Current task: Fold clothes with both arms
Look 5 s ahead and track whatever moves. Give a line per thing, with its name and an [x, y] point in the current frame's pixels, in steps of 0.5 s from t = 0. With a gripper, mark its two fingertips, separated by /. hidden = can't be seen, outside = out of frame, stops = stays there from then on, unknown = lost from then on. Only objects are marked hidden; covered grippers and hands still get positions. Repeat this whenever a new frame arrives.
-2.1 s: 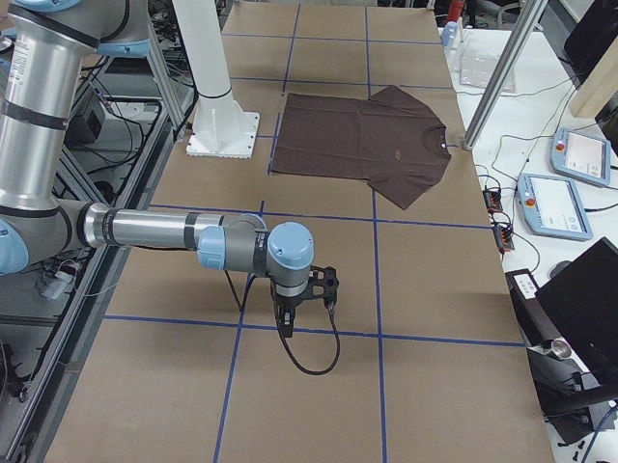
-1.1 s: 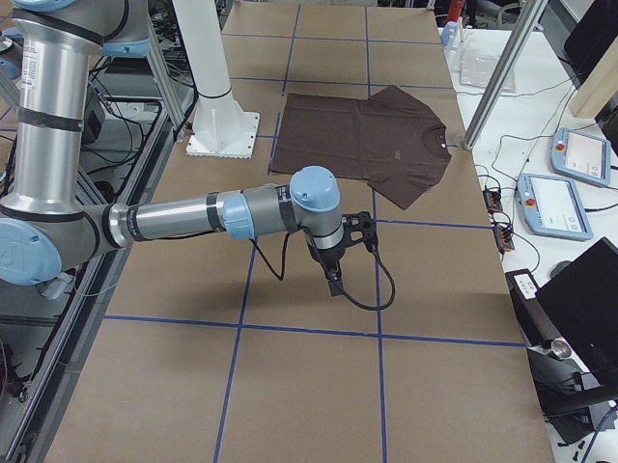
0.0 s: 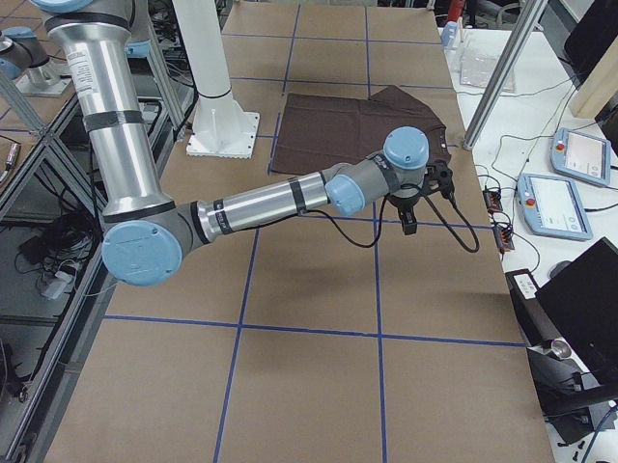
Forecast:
robot's right gripper: [397, 200]/[406, 230] [408, 176]/[413, 201] [404, 181]/[406, 202] [406, 189]/[408, 206] [405, 193]/[407, 208] [403, 195]/[405, 209] [403, 197]/[405, 210] [404, 199]/[405, 211] [404, 200]/[405, 211] [404, 202]/[405, 211] [407, 201]/[407, 202]

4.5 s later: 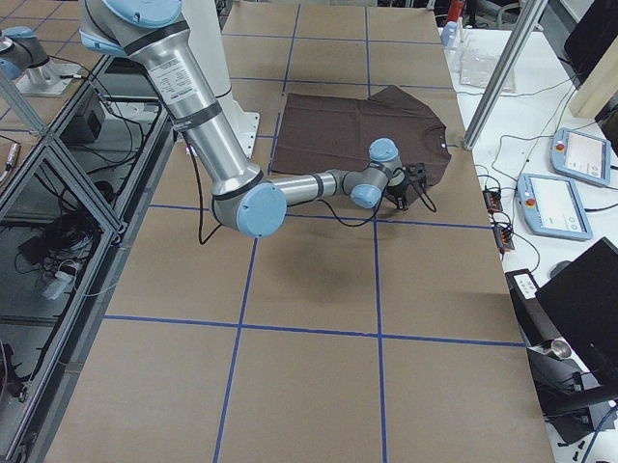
robot's left gripper: outside outside outside outside outside outside [376, 10]/[368, 19] [382, 36]/[379, 43] [393, 63]/[393, 68] [396, 75]/[396, 80] [393, 80]/[393, 85]
robot's right gripper: [404, 202]/[405, 210] [407, 200]/[407, 201] [410, 174]/[410, 174] [404, 148]/[404, 149] [404, 143]/[404, 152] [418, 135]/[421, 153] [426, 152]/[434, 172] [420, 187]/[432, 210] [417, 199]/[429, 224] stops

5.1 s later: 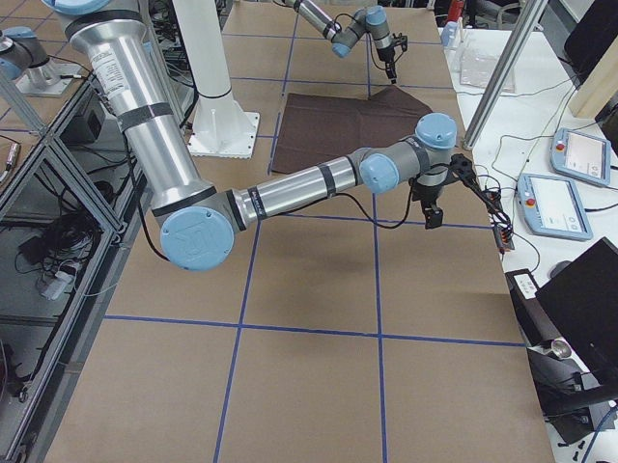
robot's left gripper: [393, 80]/[393, 85] [391, 83]/[391, 88] [392, 84]/[391, 89] [393, 86]/[392, 90] [393, 87]/[393, 90] [393, 89]/[393, 90] [395, 94]/[395, 94] [393, 107]/[393, 107] [389, 112]/[389, 115] [383, 98]/[382, 109] [359, 88]/[355, 97]
robot's right gripper: [416, 201]/[428, 227] [415, 202]/[428, 227] [415, 201]/[428, 227] [415, 201]/[428, 227] [416, 201]/[428, 226] [415, 201]/[428, 226] [415, 201]/[428, 226] [415, 201]/[427, 226] [414, 200]/[427, 226] [404, 187]/[416, 212] [357, 157]/[359, 181]

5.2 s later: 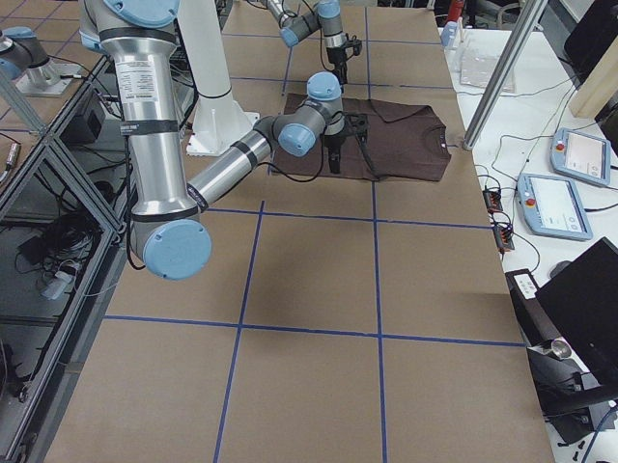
robot's left gripper: [344, 86]/[341, 95] [317, 85]/[314, 93] [296, 93]/[296, 99] [290, 94]/[290, 99] stops
robot's right gripper: [338, 150]/[338, 173] [301, 153]/[296, 174] [282, 155]/[277, 174] stops

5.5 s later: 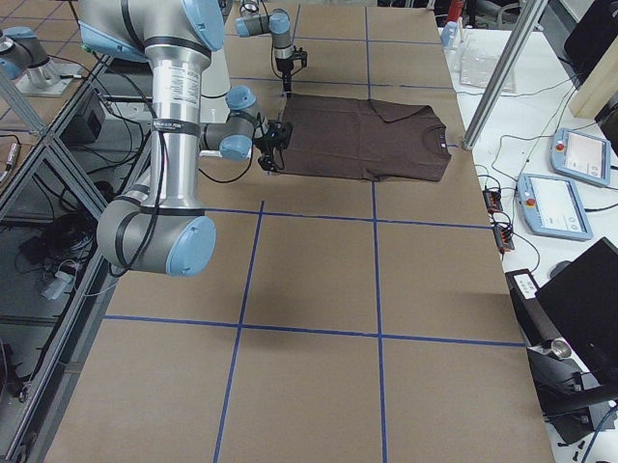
robot's right gripper: [280, 151]/[275, 171] [280, 151]/[275, 170] [280, 150]/[275, 169] [277, 151]/[271, 169] [273, 151]/[265, 164] [273, 157]/[266, 168] [276, 162]/[270, 172] [277, 164]/[271, 174] stops

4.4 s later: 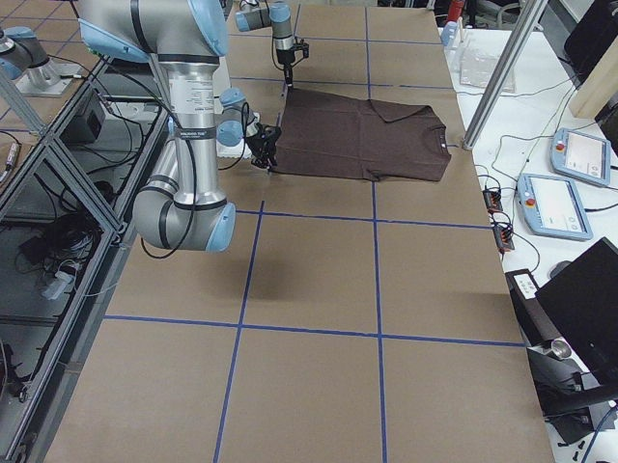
dark brown T-shirt: [358, 138] [358, 138] [358, 138] [358, 138] [345, 135] [332, 132] [339, 135] [345, 138] [354, 138] stops
robot's left gripper: [290, 93]/[290, 93] [290, 92]/[290, 93] [290, 92]/[290, 92] [290, 92]/[290, 92] [286, 88]/[286, 88] [270, 62]/[270, 62] [274, 64]/[274, 65] [321, 70]/[321, 70] [356, 74]/[356, 74] [374, 92]/[374, 92] [381, 102]/[381, 102]
robot's right gripper: [275, 167]/[272, 172] [275, 167]/[271, 172] [275, 167]/[272, 172] [276, 170]/[276, 170] [275, 156]/[275, 156] [255, 130]/[255, 130] [268, 126]/[268, 126] [307, 131]/[307, 132] [344, 152]/[344, 152] [365, 165]/[365, 165] [376, 174]/[375, 174]

